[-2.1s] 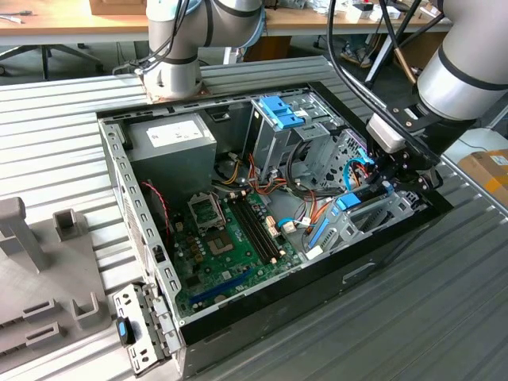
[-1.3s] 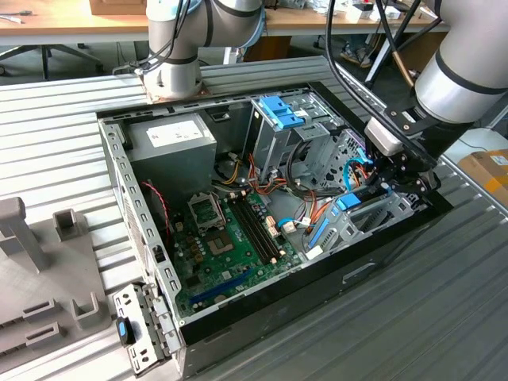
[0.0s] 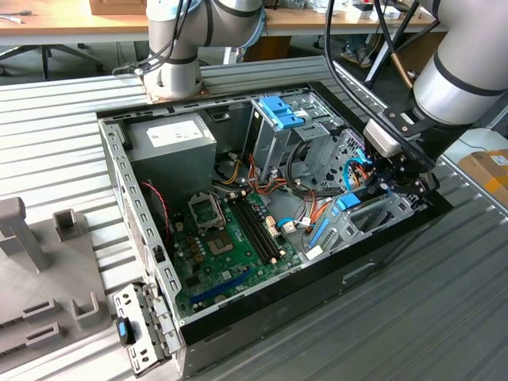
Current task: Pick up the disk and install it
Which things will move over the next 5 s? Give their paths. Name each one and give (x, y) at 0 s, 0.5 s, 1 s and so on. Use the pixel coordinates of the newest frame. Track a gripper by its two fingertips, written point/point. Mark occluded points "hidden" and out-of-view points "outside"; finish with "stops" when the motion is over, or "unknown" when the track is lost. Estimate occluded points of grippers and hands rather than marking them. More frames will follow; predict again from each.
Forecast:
gripper: (374, 184)/(376, 188) (371, 181)/(379, 191) (372, 179)/(381, 190) (377, 172)/(386, 183) (378, 172)/(387, 182) (378, 172)/(386, 182) (378, 171)/(387, 182) (380, 169)/(388, 179) (383, 166)/(392, 176) (385, 163)/(394, 174) (385, 162)/(394, 173)

